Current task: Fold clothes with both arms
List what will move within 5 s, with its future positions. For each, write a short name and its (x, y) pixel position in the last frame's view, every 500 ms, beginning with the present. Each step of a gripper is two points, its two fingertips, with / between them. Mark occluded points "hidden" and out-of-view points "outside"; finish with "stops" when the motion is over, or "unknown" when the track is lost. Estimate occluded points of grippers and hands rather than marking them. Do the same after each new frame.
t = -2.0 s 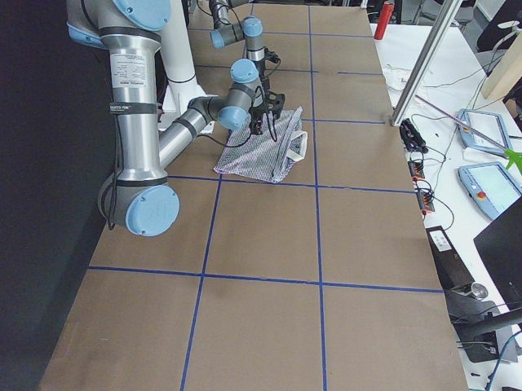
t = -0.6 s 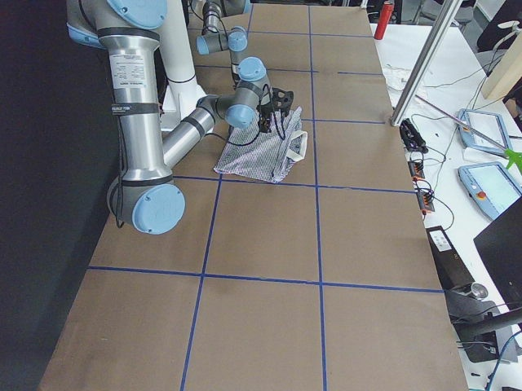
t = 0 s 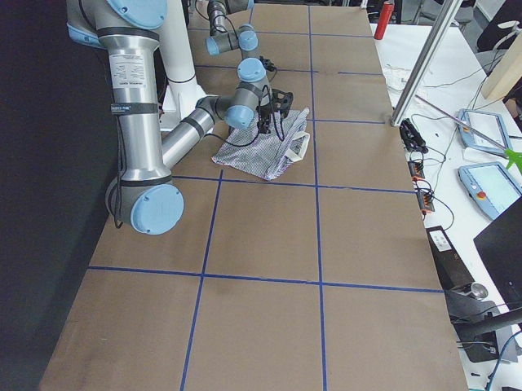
striped shirt: (264, 143) (281, 130) (297, 118) stops
robot's left gripper: (257, 103)/(257, 103) (299, 93)/(300, 93) (330, 97)/(332, 98) (340, 86)/(346, 91) (331, 71)/(336, 78) (318, 56)/(321, 63) stops
robot's right gripper: (276, 113)/(269, 132) (276, 113)/(269, 132) (276, 113)/(269, 132) (278, 112)/(272, 131) (279, 112)/(275, 128) (270, 112)/(268, 124) (258, 120)/(256, 130) (256, 125)/(255, 134) (259, 129)/(259, 138) (265, 140)/(266, 148) (265, 123)/(266, 131)

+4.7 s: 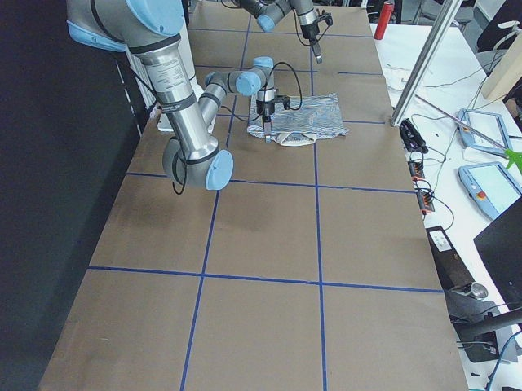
robot's right gripper: (266, 134)/(268, 143) (259, 120)/(261, 129) (253, 126)/(255, 133) (254, 131)/(256, 138) (256, 138)/(258, 146) (259, 134)/(261, 143) (278, 123)/(281, 132) (280, 128)/(283, 136) (281, 133)/(285, 141) (287, 146)/(292, 154) (297, 135)/(303, 144)

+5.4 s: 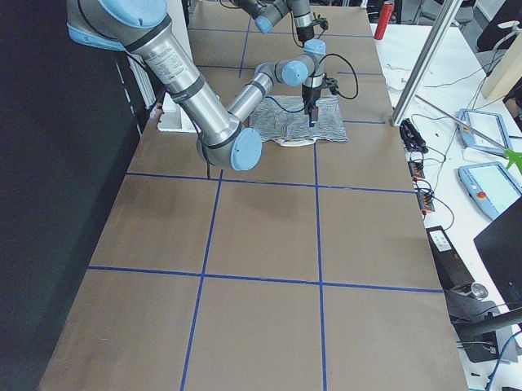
robot's left gripper: (310, 61)/(314, 67) (279, 75)/(288, 80) (247, 92)/(258, 99) (243, 94)/(254, 101) (247, 92)/(258, 99) (248, 92)/(258, 99) (250, 95)/(256, 98) (252, 96)/(254, 97) (253, 94)/(253, 95) (257, 93)/(257, 93) (258, 93)/(258, 93)
robot's right gripper: (306, 116)/(311, 127) (296, 109)/(298, 124) (294, 109)/(296, 124) (294, 110)/(296, 124) (294, 110)/(296, 125) (294, 110)/(296, 125) (295, 110)/(297, 125) (296, 110)/(298, 125) (293, 110)/(292, 124) (277, 106)/(269, 119) (268, 113)/(257, 125)

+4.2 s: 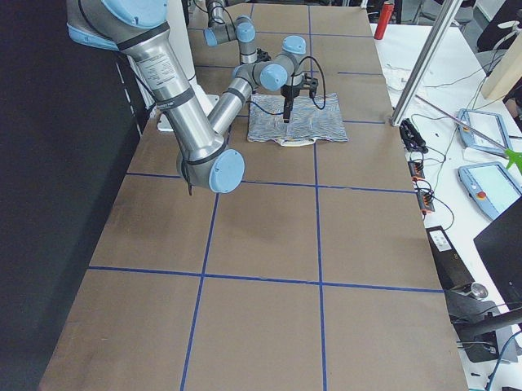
robot's right gripper: (289, 108)/(286, 122) (273, 108)/(264, 121) (267, 117)/(255, 127) (264, 125)/(251, 133) (262, 126)/(248, 134) (261, 127)/(247, 135) (261, 130)/(247, 137) (259, 131)/(249, 136) (256, 131)/(252, 134) (255, 129)/(254, 130) (256, 126)/(255, 127)

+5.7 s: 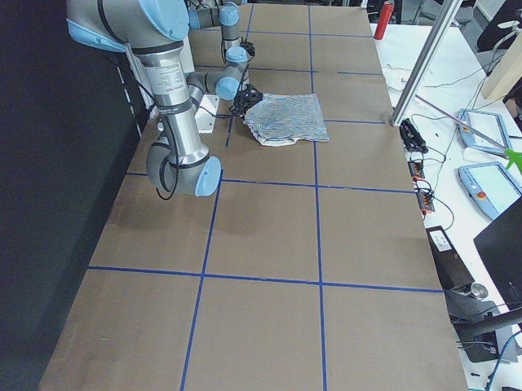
striped shirt: (284, 118) (289, 118) (295, 118) (299, 118) stops
robot's left gripper: (236, 86)/(236, 86) (246, 82)/(246, 82) (273, 77)/(274, 77) (288, 82)/(288, 82) (306, 79)/(306, 80) (337, 67)/(342, 71) (334, 63)/(343, 69) (331, 61)/(339, 67) (330, 60)/(338, 66) stops
robot's right gripper: (244, 118)/(243, 119) (257, 116)/(256, 117) (290, 111)/(290, 112) (306, 115)/(306, 116) (313, 119)/(312, 121) (338, 117)/(328, 128) (335, 112)/(326, 125) (310, 115)/(308, 125) (303, 118)/(305, 127) (311, 127)/(315, 135) (328, 138)/(334, 145)

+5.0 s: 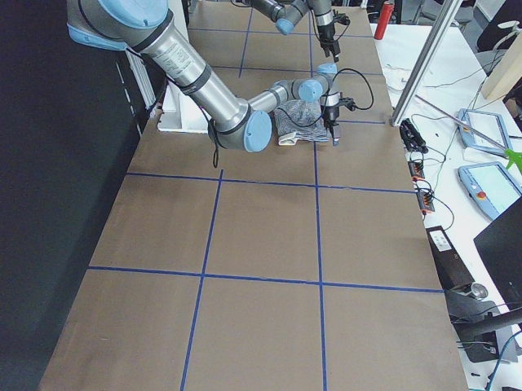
robot's left gripper: (328, 58)/(336, 63) (322, 49)/(327, 54) (323, 14)/(323, 23) outside outside outside outside stops
robot's right gripper: (329, 138)/(335, 145) (342, 136)/(350, 148) (345, 168)/(353, 187) (329, 221)/(338, 247) (307, 241)/(313, 272) (299, 246)/(304, 276) (297, 248)/(301, 278) (296, 248)/(300, 279) (300, 247)/(303, 277) stops

